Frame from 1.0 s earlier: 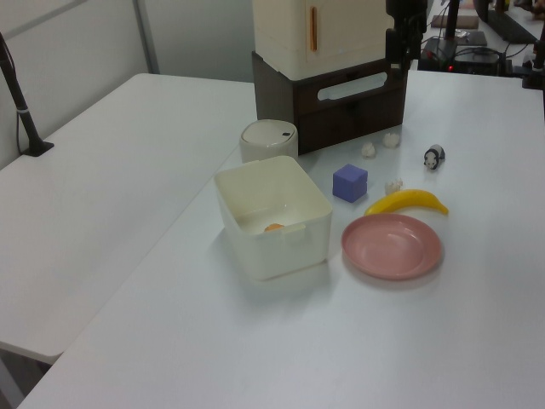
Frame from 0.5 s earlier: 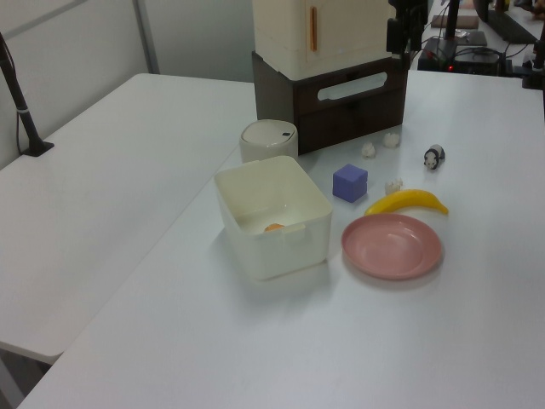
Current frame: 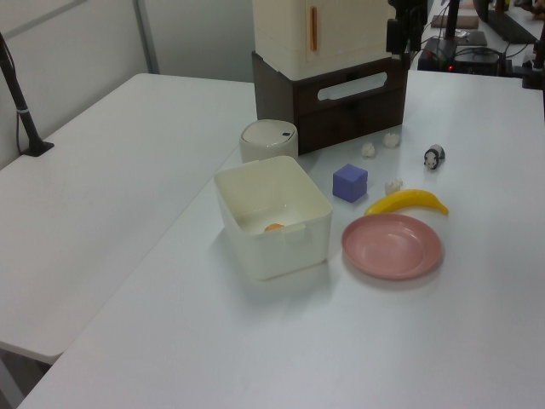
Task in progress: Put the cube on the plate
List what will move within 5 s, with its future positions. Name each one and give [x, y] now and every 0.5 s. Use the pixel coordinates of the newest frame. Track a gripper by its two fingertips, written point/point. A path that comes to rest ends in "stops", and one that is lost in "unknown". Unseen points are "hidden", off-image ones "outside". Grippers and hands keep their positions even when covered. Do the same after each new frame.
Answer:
gripper: [415, 52]/[398, 70] [417, 53]/[403, 71] [420, 54]/[407, 72] [420, 62]/[406, 81] [408, 74]/[390, 92] [408, 77]/[388, 95] [407, 87]/[390, 102] [397, 109]/[393, 114] [391, 115]/[374, 134] [365, 141]/[343, 159] [364, 154]/[338, 170]

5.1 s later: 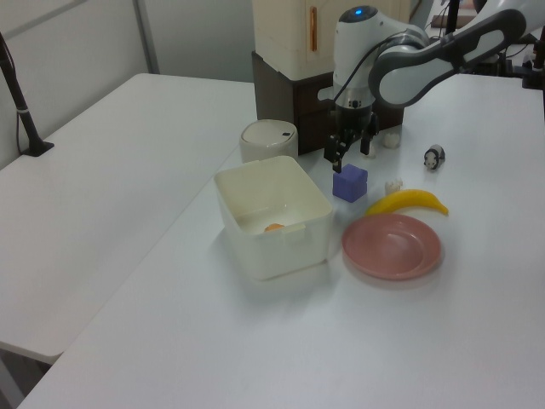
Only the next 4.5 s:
purple cube: [350, 183] [350, 183] [350, 179] [354, 165] [375, 183] [393, 216] [398, 233] stops
gripper: [364, 155]/[338, 171] [368, 168]/[343, 187] [365, 177]/[345, 193] [364, 159]/[348, 171] [383, 179]/[371, 196] [401, 208]/[390, 228] [405, 198]/[386, 230] [400, 161]/[379, 190] [404, 80]/[378, 99] [426, 30]/[401, 43]

